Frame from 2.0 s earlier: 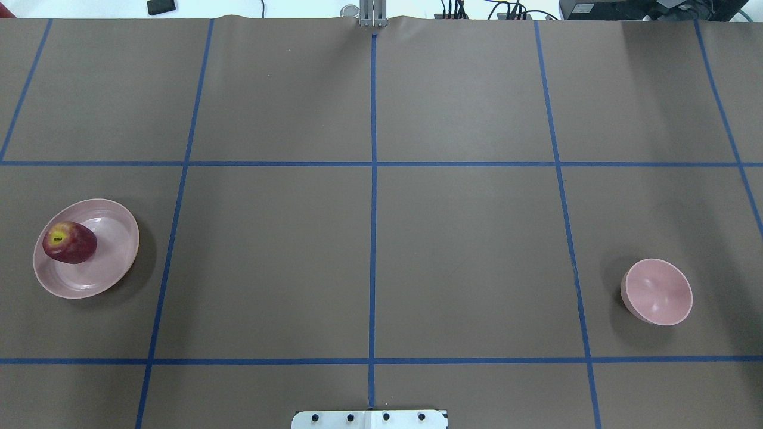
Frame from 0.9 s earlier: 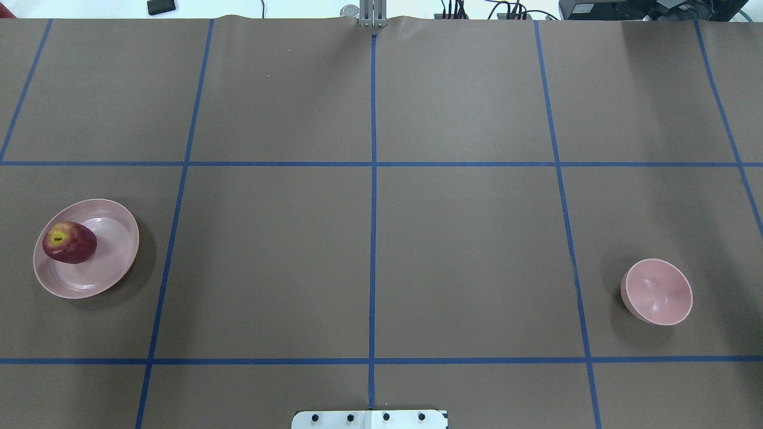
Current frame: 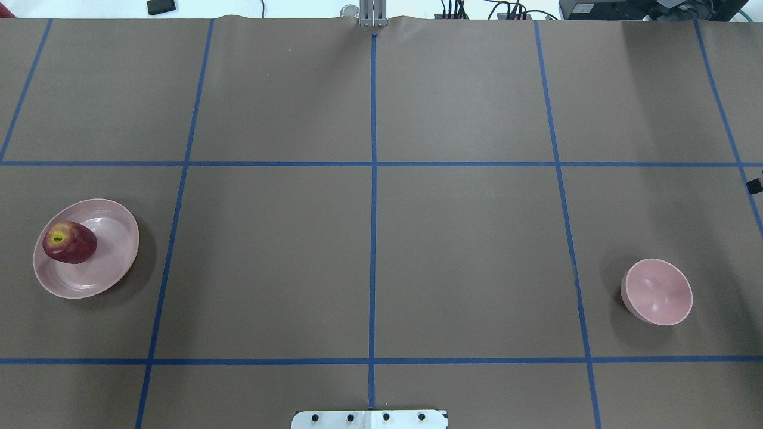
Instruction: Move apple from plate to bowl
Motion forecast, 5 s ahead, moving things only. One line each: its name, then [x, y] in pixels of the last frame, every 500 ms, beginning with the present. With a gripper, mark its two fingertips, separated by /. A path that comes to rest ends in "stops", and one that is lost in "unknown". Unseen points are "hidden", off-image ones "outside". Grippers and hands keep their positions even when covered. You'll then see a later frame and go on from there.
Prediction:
small pink bowl: [656, 292] [656, 292] [656, 292] [656, 292] [656, 292] [656, 292] [656, 292] [655, 296] [620, 278] [509, 198] [443, 172]
robot's right gripper: [752, 189]/outside [753, 203]/outside [747, 208]/outside [710, 216]/[748, 216] [662, 254]/[700, 256] [668, 282]/[703, 282] [668, 291]/[690, 291] [674, 297]/[676, 297] [644, 285]/[645, 285] [526, 203]/[528, 203] [428, 160]/[430, 161]

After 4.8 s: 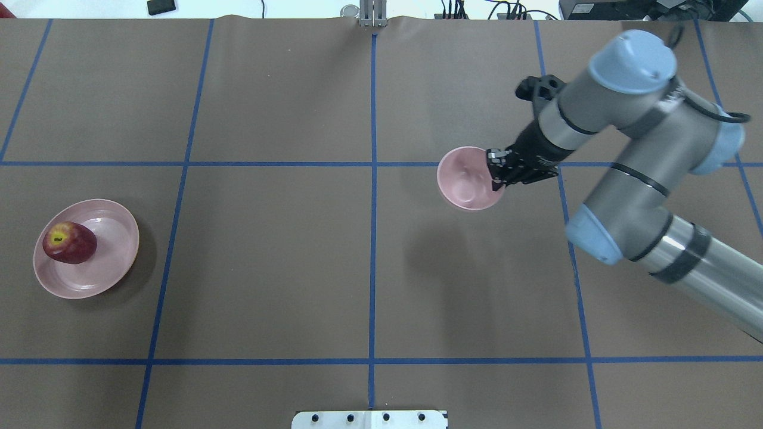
small pink bowl: [471, 178] [405, 165] [375, 162] stops
red apple: [69, 242] [69, 242] [69, 242] [69, 242] [69, 242] [69, 242] [69, 242] [69, 242] [69, 242] [71, 244] [115, 233]
robot's left gripper: outside outside outside outside outside/[32, 218] [30, 235]/[74, 241] [39, 236]/[82, 243] [52, 230]/[94, 236] [52, 231]/[95, 236] [56, 239]/[95, 244] [80, 229]/[119, 233]
robot's right gripper: [462, 171]/[464, 171] [409, 164]/[411, 165] [400, 170]/[402, 170] [392, 154]/[415, 161] [480, 136]/[522, 150] [505, 141]/[547, 153] [514, 140]/[556, 152] [515, 141]/[557, 153] [514, 142]/[556, 154] [514, 142]/[556, 154] [526, 134]/[568, 147]

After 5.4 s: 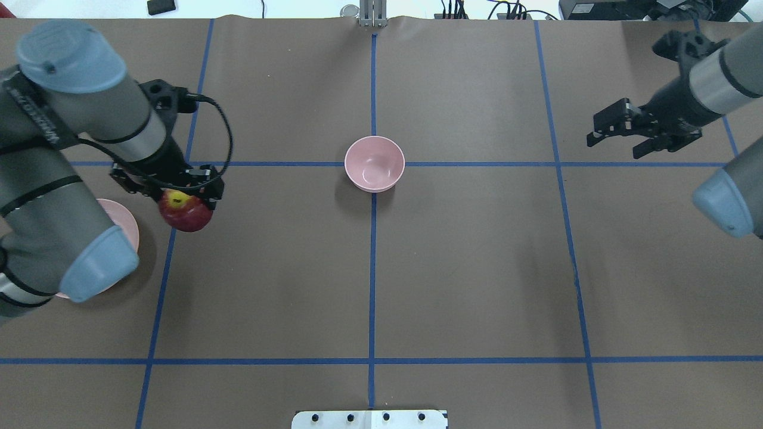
red apple: [186, 209] [309, 173] [370, 148] [377, 159] [377, 161] [377, 161] [377, 163] [377, 169] stops
robot's left gripper: [167, 201]/[211, 205] [296, 162]/[337, 165] [352, 143]/[392, 144] [360, 156]/[399, 155] [359, 157]/[397, 157] [358, 156]/[397, 156] [354, 156]/[398, 155] [289, 166]/[335, 167] [92, 159]/[136, 174] outside outside
robot's right gripper: [589, 142]/[632, 153] [628, 154]/[671, 162] [628, 155]/[671, 162] [628, 155]/[671, 162] [626, 156]/[669, 164] [625, 157]/[668, 164] [624, 156]/[667, 163] [635, 151]/[678, 158] [702, 140]/[747, 141] [721, 142]/outside [723, 154]/outside

